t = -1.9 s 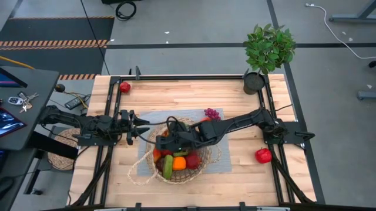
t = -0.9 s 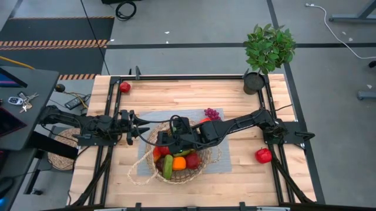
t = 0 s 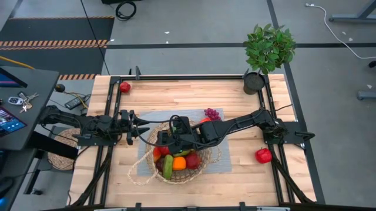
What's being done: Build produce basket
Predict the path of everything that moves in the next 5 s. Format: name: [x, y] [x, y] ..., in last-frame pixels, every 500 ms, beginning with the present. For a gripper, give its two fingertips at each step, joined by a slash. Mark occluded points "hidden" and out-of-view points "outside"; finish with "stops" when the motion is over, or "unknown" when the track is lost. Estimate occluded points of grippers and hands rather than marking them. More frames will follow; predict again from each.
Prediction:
robot's right gripper: [158, 136]/[171, 135] [158, 135]/[171, 135] [157, 135]/[170, 134] [156, 136]/[169, 130] [160, 131]/[171, 122] [185, 104]/[198, 98] [196, 109]/[207, 100] [204, 116]/[212, 106] [215, 121]/[219, 110] [218, 122]/[219, 110] [213, 124]/[213, 111]

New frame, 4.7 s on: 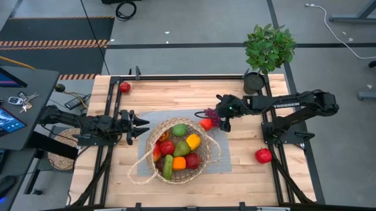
orange-red pomegranate: [206, 124] [206, 124] [206, 124] [205, 122] [207, 111] [213, 104] [213, 112] [202, 114] [190, 116] [181, 123] [172, 130]
robot's right gripper: [214, 122]/[216, 110] [211, 127]/[210, 113] [206, 130]/[205, 116] [204, 129]/[203, 116] [205, 119]/[207, 107] [210, 108]/[214, 95] [214, 124]/[213, 108] [221, 116]/[220, 98] [193, 124]/[192, 108] [171, 135]/[172, 118] [163, 146]/[164, 128]

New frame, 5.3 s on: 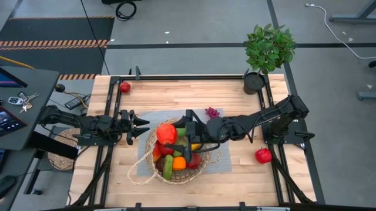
orange-red pomegranate: [166, 134] [169, 141] [170, 141] [180, 143] [186, 144] [192, 144] [196, 145] stops
yellow bell pepper: [193, 141] [193, 141] [193, 141] hidden hidden hidden [188, 134] stops
robot's right gripper: [164, 145]/[165, 127] [168, 153]/[166, 136] [170, 152]/[170, 136] [181, 156]/[182, 141] [181, 153]/[184, 136] [190, 134]/[194, 117] [219, 126]/[225, 111] [237, 133]/[242, 120] [245, 143]/[249, 129] [245, 151]/[249, 137] [243, 156]/[248, 142]

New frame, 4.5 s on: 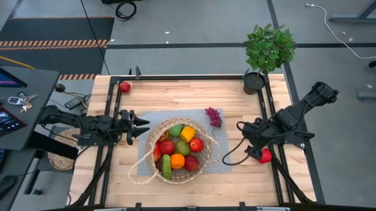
bright red apple: [263, 155] [263, 155] [263, 155] [262, 155] [261, 156] [260, 156] [247, 149] [236, 134] [225, 123] [213, 120] [199, 117]
robot's right gripper: [245, 151]/[249, 137] [243, 156]/[248, 142] [249, 160]/[255, 146] [259, 158]/[266, 145] [259, 163]/[268, 152] [257, 163]/[264, 152] [248, 158]/[253, 145] [234, 136]/[239, 120] [224, 131]/[229, 113] [215, 131]/[217, 110] [199, 125]/[203, 111]

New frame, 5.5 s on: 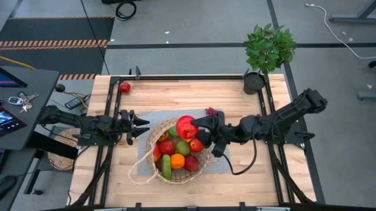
bright red apple: [187, 127] [178, 124] [172, 145] [172, 151] [175, 140] stops
robot's right gripper: [187, 132]/[191, 122] [180, 131]/[179, 114] [177, 150]/[169, 135] [179, 160]/[170, 145] [181, 148]/[173, 130] [201, 108]/[200, 90] [211, 105]/[215, 90] [219, 114]/[219, 101] [228, 119]/[226, 106] [232, 122]/[230, 110] [235, 125]/[232, 113]

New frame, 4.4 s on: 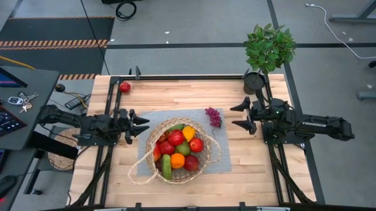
robot's left gripper: [150, 121]/[149, 127] [150, 121]/[149, 126] [146, 113]/[147, 118] [139, 99]/[143, 102] [134, 94]/[139, 97] [122, 88]/[128, 89] [120, 86]/[130, 88] [130, 87]/[140, 88] [141, 69]/[150, 72] [132, 72]/[140, 74] [125, 77]/[135, 82]

